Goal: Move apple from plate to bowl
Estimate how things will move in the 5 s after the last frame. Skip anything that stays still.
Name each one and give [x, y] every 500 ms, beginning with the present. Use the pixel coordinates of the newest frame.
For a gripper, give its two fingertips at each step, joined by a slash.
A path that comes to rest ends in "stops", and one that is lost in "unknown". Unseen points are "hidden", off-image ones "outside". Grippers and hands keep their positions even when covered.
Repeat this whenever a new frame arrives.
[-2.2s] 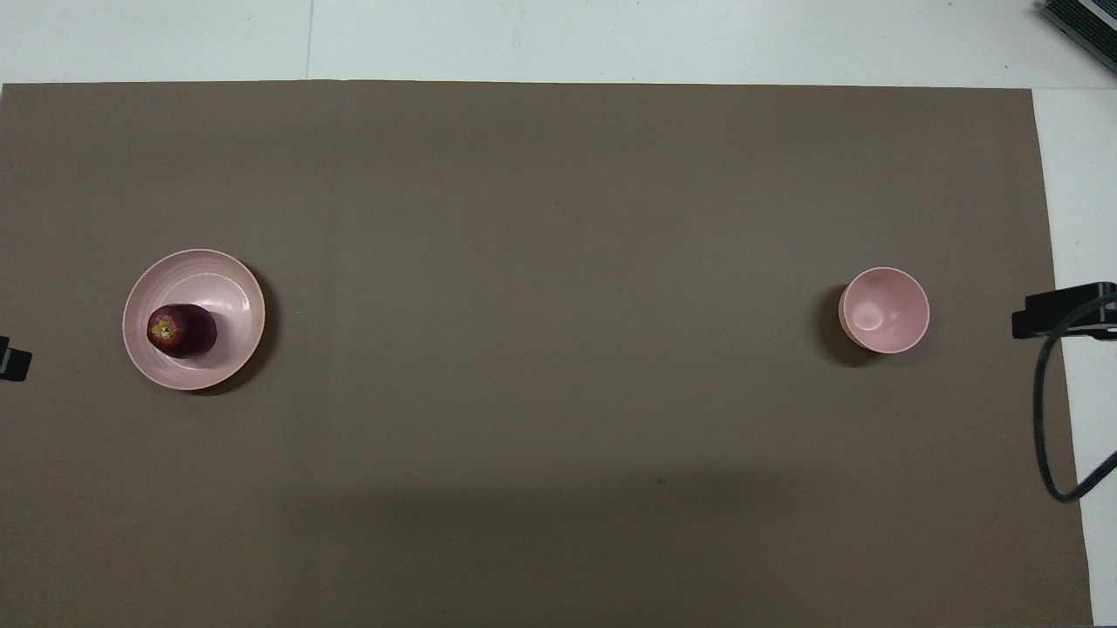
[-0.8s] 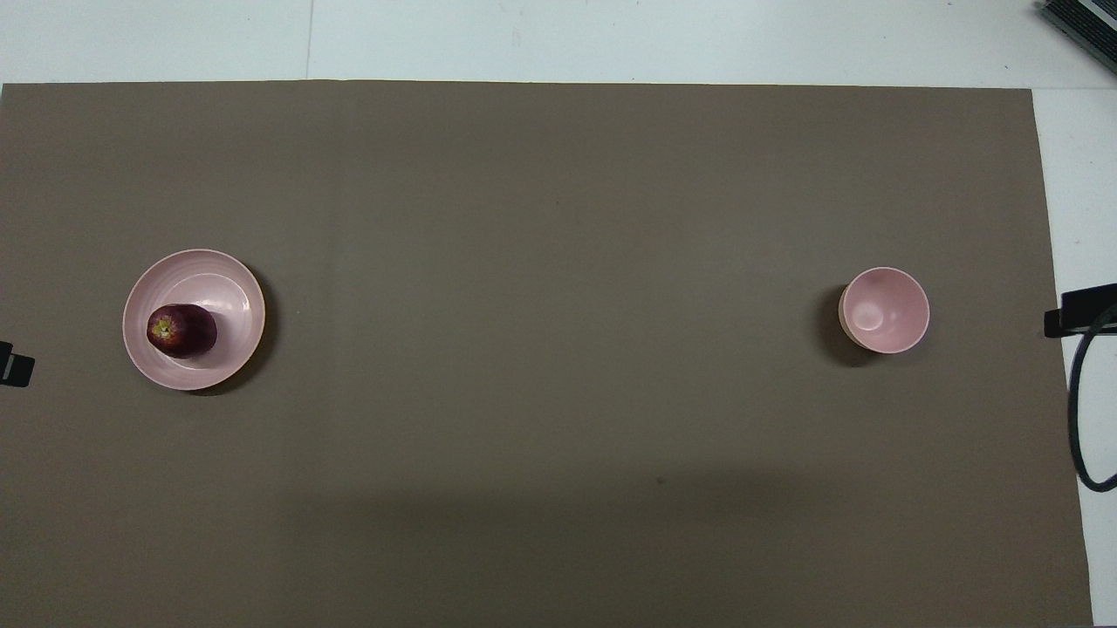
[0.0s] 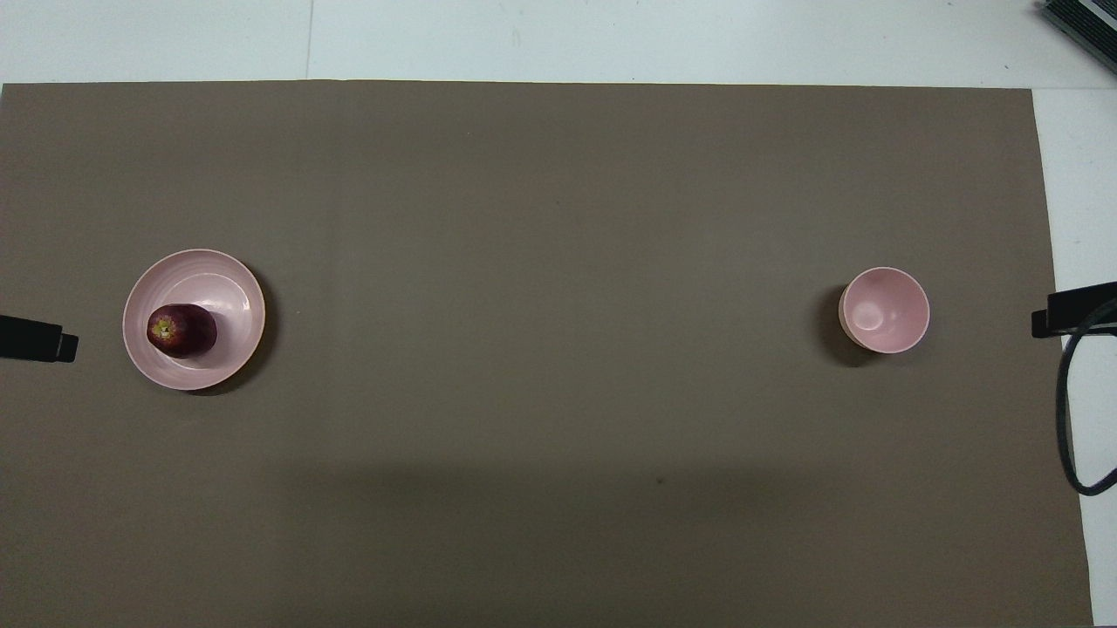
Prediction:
dark red apple: [182, 330] [182, 330] [182, 330] [182, 330] [182, 330] [180, 330] [183, 328] [203, 316] [330, 309] [458, 300] [570, 297]
robot's left gripper: [65, 345]/outside [121, 320]/[30, 316] [163, 313]/[85, 312] [176, 306]/[106, 305] [197, 315]/[131, 315] [202, 317]/[146, 317] [197, 315]/[150, 315] [219, 299]/[172, 301] [364, 291]/[324, 298] [487, 260]/[455, 279] [584, 268]/[551, 290]
robot's right gripper: outside/[1042, 326] outside/[1040, 326] outside/[1039, 341] outside/[1017, 343] [1115, 352]/[1013, 344] [1115, 353]/[1013, 344] [1115, 353]/[1012, 344] [1098, 354]/[998, 345] [987, 366]/[909, 331] [880, 349]/[828, 281] [790, 315]/[759, 229]

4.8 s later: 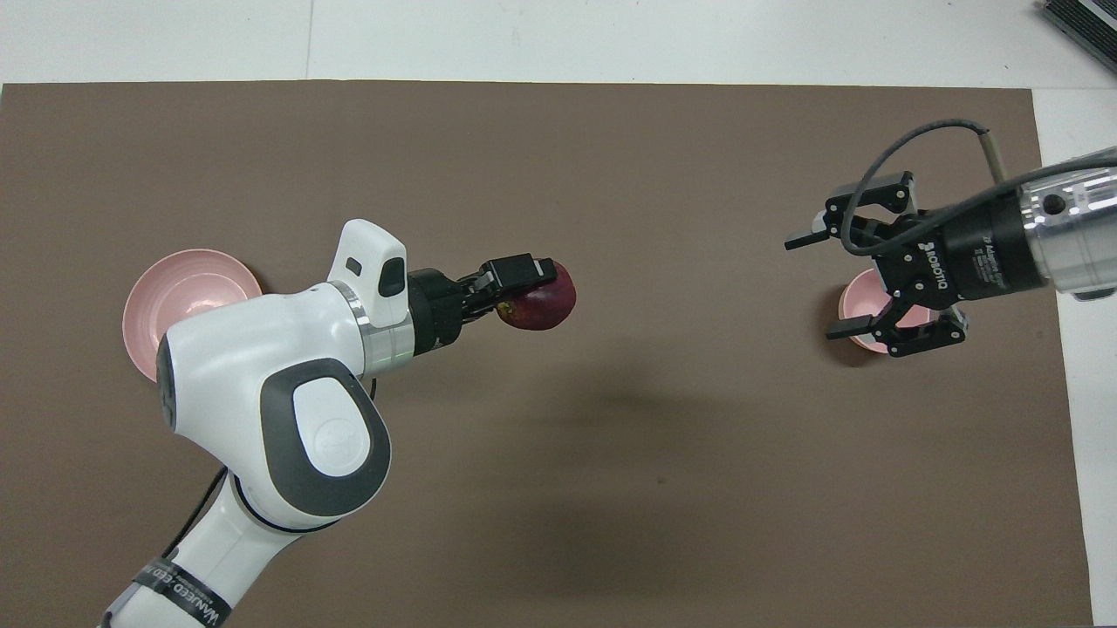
dark red apple: [536, 295] [622, 300] [637, 293] [637, 293] [637, 293] [640, 295] [689, 295] [766, 310] [867, 319] [914, 309] [911, 296]
robot's left gripper: [549, 265]/[517, 286] [635, 268]/[598, 290] [650, 260]/[611, 281] [649, 257]/[610, 279] [649, 257]/[611, 279] [652, 260]/[613, 281] [657, 254]/[610, 281] [646, 251]/[594, 281] [578, 254]/[530, 284] [513, 271]/[464, 295] [389, 332]/[325, 329]
robot's right gripper: [826, 327]/[788, 245] [731, 298]/[706, 211] [685, 292]/[661, 205] [684, 319]/[652, 234] [673, 328]/[639, 243] [662, 321]/[634, 253] [709, 322]/[681, 255] [790, 325]/[753, 272] [901, 324]/[854, 293] [951, 305]/[898, 297] [941, 281]/[889, 277]

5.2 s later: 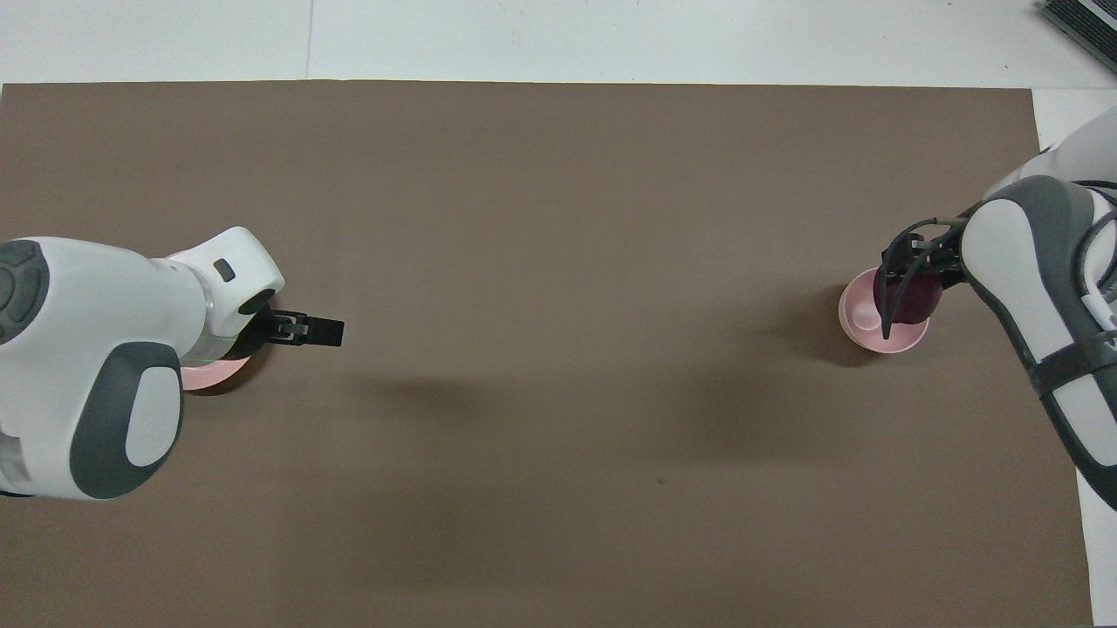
dark red apple: [908, 293] [902, 298] [896, 301] [892, 302] [890, 304] [888, 306] [887, 308] [887, 309] [883, 309] stops
robot's left gripper: [336, 331]/[267, 323] [184, 286]/[93, 279] [72, 310]/outside [55, 309]/outside [51, 319]/outside [43, 325]/outside stops
robot's right gripper: [936, 282]/[885, 278] [930, 287]/[880, 285] [922, 288]/[873, 286] [920, 290]/[871, 287] [917, 293]/[869, 290] [914, 293]/[866, 291] [911, 297]/[864, 294] [910, 297]/[863, 295] [917, 296]/[860, 293] [919, 294]/[859, 291] [943, 268]/[878, 267]

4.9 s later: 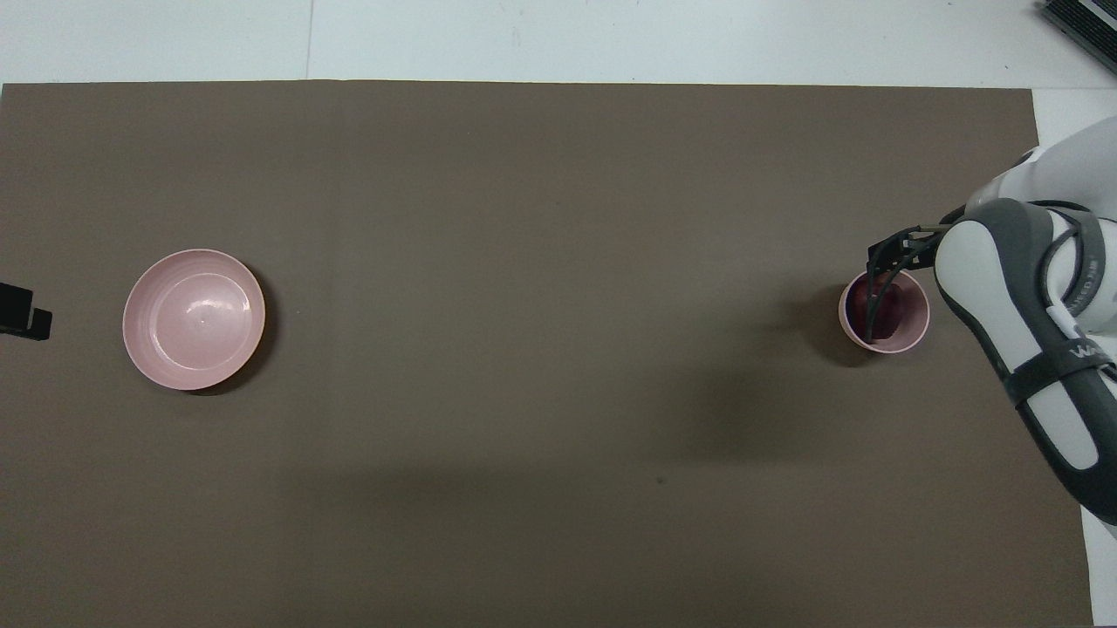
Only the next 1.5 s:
robot's right gripper: [936, 271]/[873, 269] [972, 267]/[895, 263] [1105, 312]/[1007, 303] outside/[1081, 370]

